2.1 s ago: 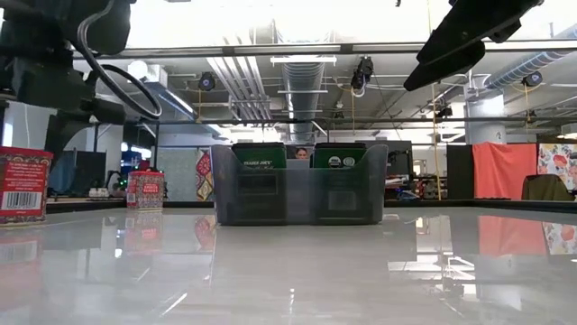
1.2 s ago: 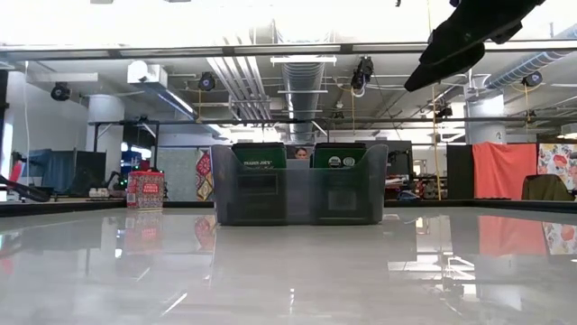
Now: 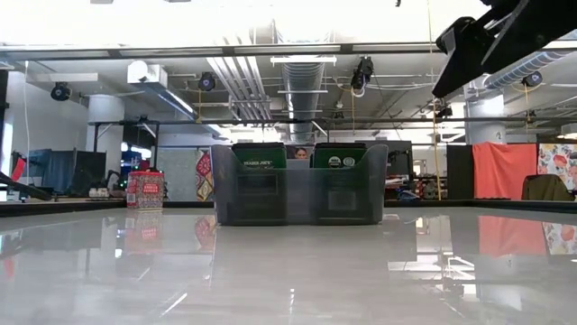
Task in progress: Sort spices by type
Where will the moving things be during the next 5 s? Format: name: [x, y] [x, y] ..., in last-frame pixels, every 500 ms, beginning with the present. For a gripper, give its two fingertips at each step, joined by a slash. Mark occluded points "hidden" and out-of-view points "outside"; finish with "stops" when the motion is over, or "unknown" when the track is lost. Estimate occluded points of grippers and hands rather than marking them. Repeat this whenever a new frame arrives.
red smoked paprika tin: [145, 190] [145, 190] [145, 190] [145, 190] [145, 190] [145, 190] [145, 190] [145, 190] [146, 188] [150, 175] [154, 163]
robot's left gripper: outside outside outside outside outside outside/[35, 61] [107, 116]/[130, 119] [131, 142]/[154, 144] [138, 165]/[156, 168] [135, 178]/[152, 180] [141, 175]/[152, 176]
robot's right gripper: [481, 75]/[438, 95] [496, 76]/[447, 96] [495, 76]/[447, 97] [495, 77]/[448, 98] [497, 79]/[449, 99] [492, 76]/[446, 97] [504, 99]/[473, 118] [460, 111]/[453, 119] [434, 119]/[440, 125] [426, 122]/[435, 127] [426, 123]/[434, 127]

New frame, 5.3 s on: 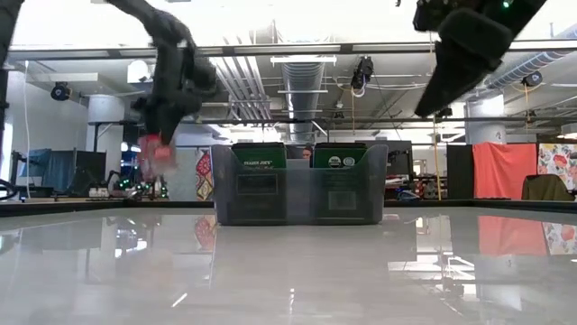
robot's left gripper: [153, 146]/[163, 146] [146, 66]/[147, 54] outside outside outside outside outside outside outside outside outside
robot's right gripper: [419, 116]/[423, 117] [376, 74]/[378, 75] [369, 34]/[366, 41] outside/[377, 10] [391, 15]/[394, 33] [403, 15]/[404, 41] [399, 35]/[401, 57] [394, 17]/[398, 45] outside/[392, 29] outside/[392, 30] outside/[393, 31]

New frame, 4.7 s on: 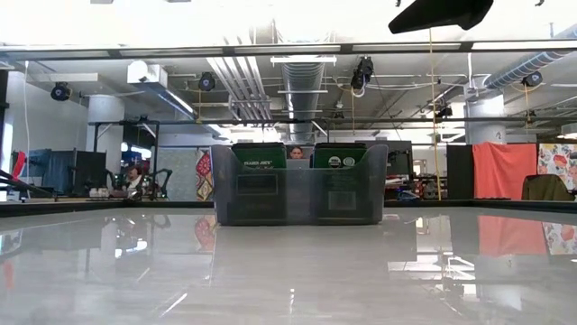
robot's left gripper: outside outside outside [200, 1]/outside [197, 35]/[186, 15] [164, 42]/[151, 21] [151, 55]/[141, 39] [151, 74]/[142, 59] [152, 80]/[145, 68] [151, 79]/[145, 70] [143, 73]/[140, 70]
robot's right gripper: outside/[392, 30] outside/[393, 31] [390, 11]/[380, 51] [332, 27]/[334, 42] [381, 33]/[380, 51] [411, 47]/[406, 64] [426, 36]/[421, 52] [434, 44]/[427, 63] [457, 56]/[442, 79] [469, 44]/[450, 67] [473, 53]/[448, 76]

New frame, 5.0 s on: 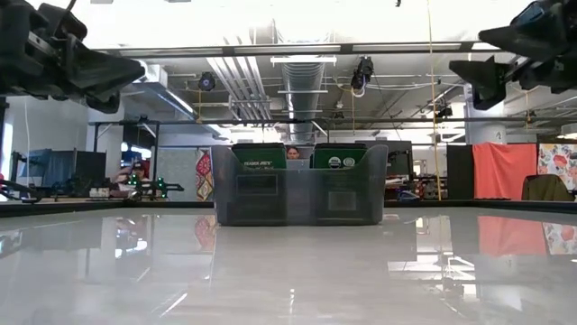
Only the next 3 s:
robot's left gripper: [143, 73]/[140, 70] [141, 77]/[141, 77] [142, 84]/[141, 84] stops
robot's right gripper: [473, 53]/[448, 76] [455, 78]/[440, 97] [456, 84]/[440, 101] [458, 108]/[441, 118] [456, 109]/[443, 123] stops

